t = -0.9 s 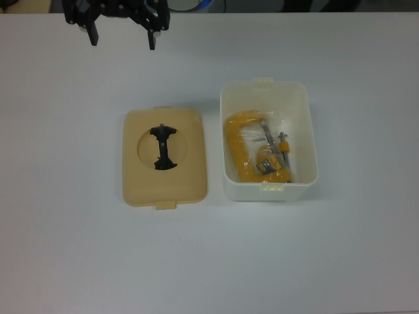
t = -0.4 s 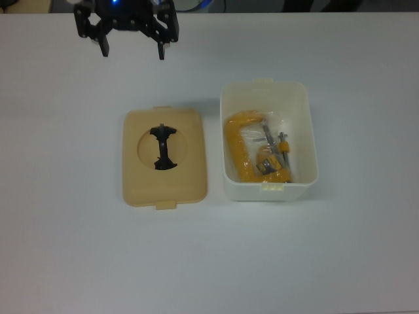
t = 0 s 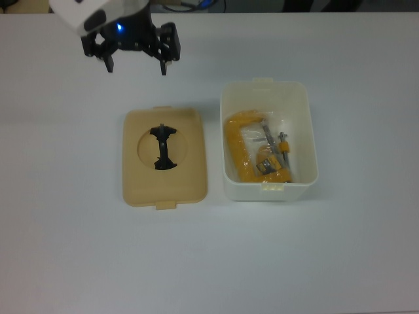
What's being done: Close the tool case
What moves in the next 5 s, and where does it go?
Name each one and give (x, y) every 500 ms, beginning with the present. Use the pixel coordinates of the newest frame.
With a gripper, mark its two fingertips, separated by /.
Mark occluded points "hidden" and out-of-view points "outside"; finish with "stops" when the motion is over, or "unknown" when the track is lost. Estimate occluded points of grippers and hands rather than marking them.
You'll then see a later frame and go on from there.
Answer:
tan lid with black handle: (164, 157) (164, 157) (164, 157) (164, 157) (164, 158) (170, 161) (170, 161) (170, 161) (169, 161) (164, 159) (167, 145)
gripper: (114, 70)/(162, 73) (115, 99)/(161, 101) (127, 110)/(170, 111) (126, 120)/(166, 122) (130, 132)/(163, 134) (137, 134)/(171, 136) (136, 135)/(171, 138) (152, 140)/(185, 141) (159, 145)/(176, 146) (165, 145)/(170, 145) (163, 129)/(168, 130)

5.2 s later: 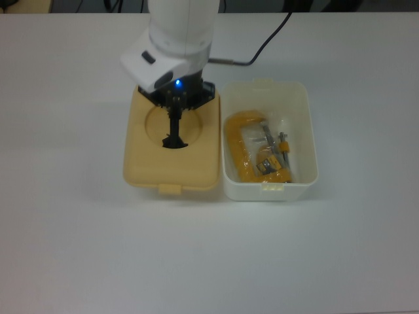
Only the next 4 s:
tan lid with black handle: (172, 136) (178, 128) (183, 119) (202, 109) (234, 111) (245, 121) (254, 129) (267, 127) (273, 126)
gripper: (171, 117)/(177, 117) (188, 103)/(194, 103) (191, 93)/(197, 93) (196, 84)/(201, 84) (240, 88)/(246, 87) (247, 101)/(252, 100) (258, 109)/(263, 109) (274, 105)/(280, 105) (270, 107)/(289, 106)

